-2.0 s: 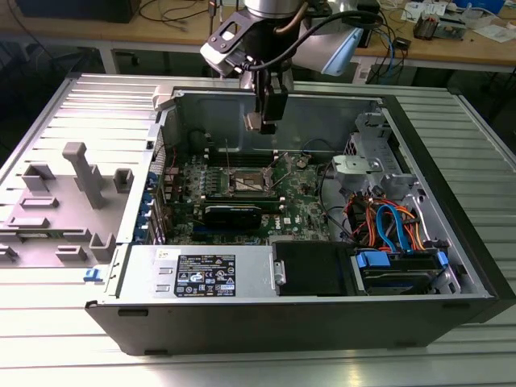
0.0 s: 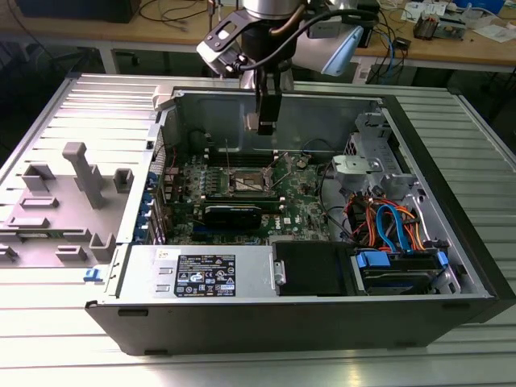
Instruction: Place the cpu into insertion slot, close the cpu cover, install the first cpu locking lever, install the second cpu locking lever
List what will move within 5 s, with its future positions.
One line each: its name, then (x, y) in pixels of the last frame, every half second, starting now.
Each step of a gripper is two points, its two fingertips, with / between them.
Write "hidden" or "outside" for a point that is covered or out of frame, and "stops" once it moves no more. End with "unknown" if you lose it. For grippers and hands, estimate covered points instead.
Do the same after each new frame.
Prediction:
silver square CPU: (257, 123) (258, 124) (258, 127) (256, 130) (256, 131) (255, 132) stops
gripper: (264, 132)/(262, 115) (265, 134)/(263, 117) (266, 136)/(264, 120) (262, 140)/(261, 123) (260, 142)/(258, 125) stops

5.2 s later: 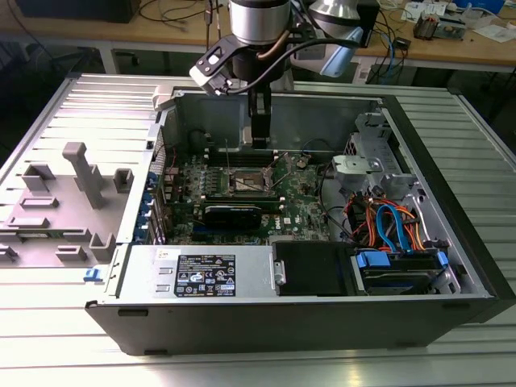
silver square CPU: (254, 136) (254, 140) (254, 143) (253, 147) (253, 147) (253, 147) (253, 150) (252, 153) (252, 155) (252, 158) (251, 162)
gripper: (259, 146)/(257, 129) (258, 148)/(257, 131) (258, 153)/(257, 136) (257, 157)/(256, 140) (257, 157)/(256, 141) (257, 157)/(256, 141) (257, 158)/(256, 141) (257, 160)/(256, 144) (257, 163)/(255, 147) (257, 167)/(255, 150) (256, 171)/(255, 155)

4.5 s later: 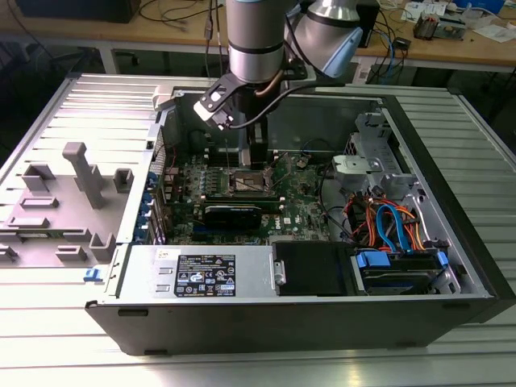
silver square CPU: (252, 158) (251, 162) (250, 166) (250, 170) (249, 172) (249, 174) stops
gripper: (257, 167)/(255, 150) (256, 171)/(255, 155) (256, 176)/(254, 159) (255, 179)/(253, 163) (254, 181)/(253, 165) (254, 184)/(253, 168) (253, 187)/(252, 170) stops

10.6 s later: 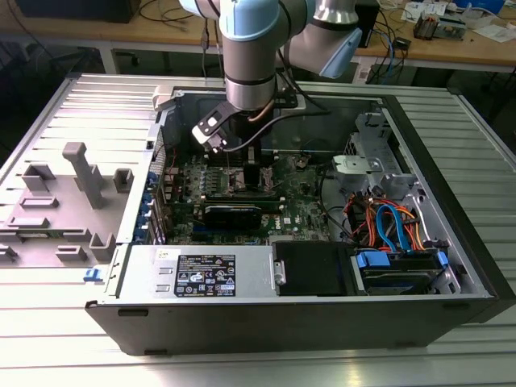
gripper: (252, 189)/(251, 169) (252, 182)/(252, 170) (252, 177)/(252, 173) (252, 175)/(252, 175) (252, 175)/(252, 175) (252, 174)/(252, 174) (252, 174)/(252, 174) (255, 174)/(255, 174) (255, 171)/(255, 171) stops

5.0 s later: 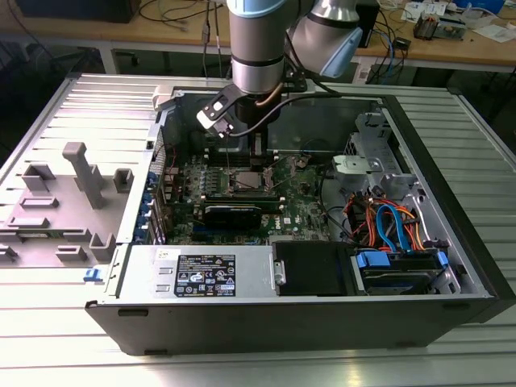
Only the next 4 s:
gripper: (257, 170)/(257, 170) (261, 170)/(261, 170) (262, 170)/(262, 170) (263, 169)/(263, 169) (266, 169)/(266, 169) (267, 168)/(267, 168) (270, 167)/(270, 167) (271, 163)/(271, 163) (272, 158)/(272, 158)

